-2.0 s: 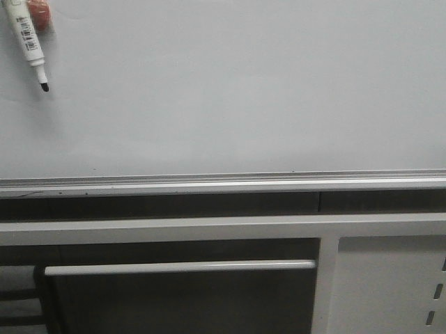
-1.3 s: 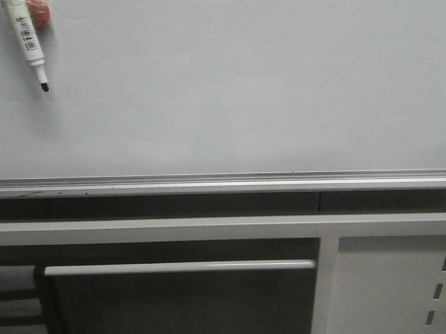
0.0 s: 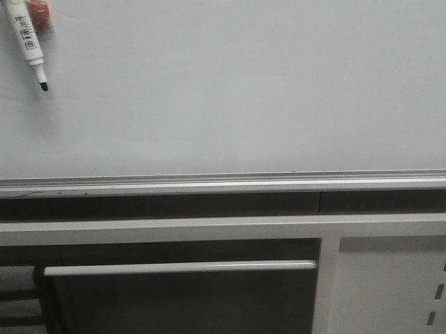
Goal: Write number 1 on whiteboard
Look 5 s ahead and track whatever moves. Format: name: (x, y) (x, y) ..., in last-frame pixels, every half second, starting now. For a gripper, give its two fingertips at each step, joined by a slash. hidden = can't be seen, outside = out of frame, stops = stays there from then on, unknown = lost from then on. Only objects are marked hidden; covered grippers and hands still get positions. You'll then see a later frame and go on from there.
white marker with red magnet: (19, 13) (19, 13) (19, 13) (19, 13) (19, 13) (22, 12) (26, 12) (26, 12) (30, 11) (36, 5) (91, 28)
left gripper: outside outside outside outside outside outside (42, 28)/(3, 33) (43, 18)/(10, 21) (47, 22)/(19, 25) (54, 18)/(32, 19) (115, 58)/(92, 52)

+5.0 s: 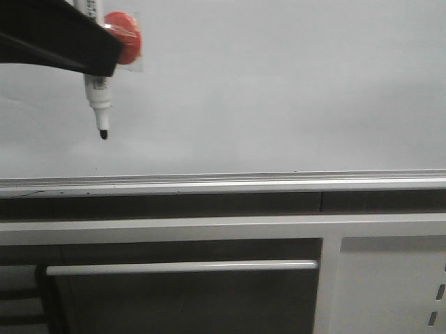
white marker with red magnet: (91, 28) (220, 57) (286, 32) (279, 88) (231, 122) (230, 120) (239, 94) (236, 101) (249, 67) (292, 0) (358, 0)
left gripper: (115, 58)/(92, 52) (236, 122)/(215, 109) (301, 103)/(273, 90) (281, 157)/(258, 142) (220, 195)/(202, 179) (218, 193)/(200, 177) (229, 169)/(210, 154) (226, 178)/(208, 162) (228, 183)/(197, 160) outside outside
right gripper: outside outside outside outside (327, 0)/(305, 0) (316, 3)/(297, 0) (305, 13)/(290, 0) (307, 10)/(291, 0) (305, 9)/(291, 0) outside outside

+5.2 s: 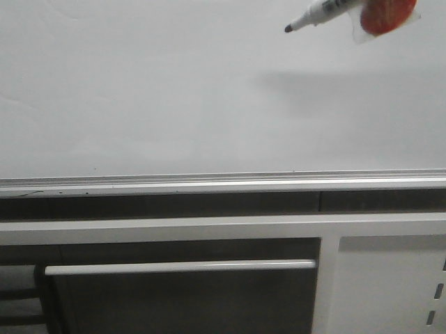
white marker with red magnet: (384, 0) (378, 0) (343, 0) (322, 7) (311, 21) (306, 27) (294, 61) (271, 60) (240, 27) (183, 4) (128, 0)
right gripper: outside outside outside (385, 0)/(380, 0) (377, 5)/(373, 2) (367, 6)/(364, 3) (342, 40)/(340, 36) (329, 34)/(328, 29) outside outside outside

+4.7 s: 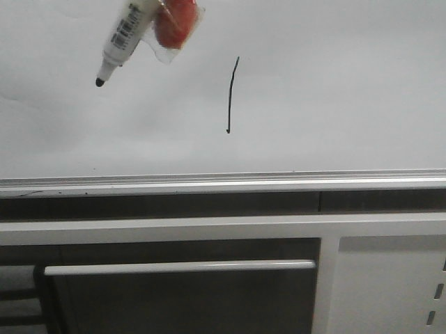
white marker with red magnet: (153, 0) (112, 0) (70, 0) (51, 0) (38, 0) (29, 0) (24, 0) (18, 0) (8, 0) (47, 0) (76, 3)
left gripper: outside outside (0, 17)/(21, 10) (13, 19)/(19, 12) (29, 22)/(16, 14) (38, 21)/(13, 13) (35, 13)/(10, 7) (31, 6)/(7, 1) (23, 7)/(0, 3) (64, 21)/(39, 19) (96, 36)/(67, 34)

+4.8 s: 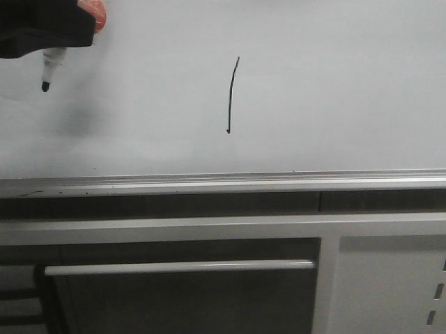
white marker with red magnet: (72, 0) (81, 8) (89, 16) (91, 17) (91, 17) (90, 18) (86, 23) (83, 26) stops
left gripper: (91, 31)/(64, 29) (103, 43)/(72, 41) (115, 56)/(79, 53) (118, 59)/(81, 56) (118, 59)/(81, 56) (118, 60)/(81, 57) (117, 60)/(80, 59) (116, 59)/(79, 59) (118, 60)/(81, 63) (121, 61)/(83, 70) (115, 47)/(70, 58)

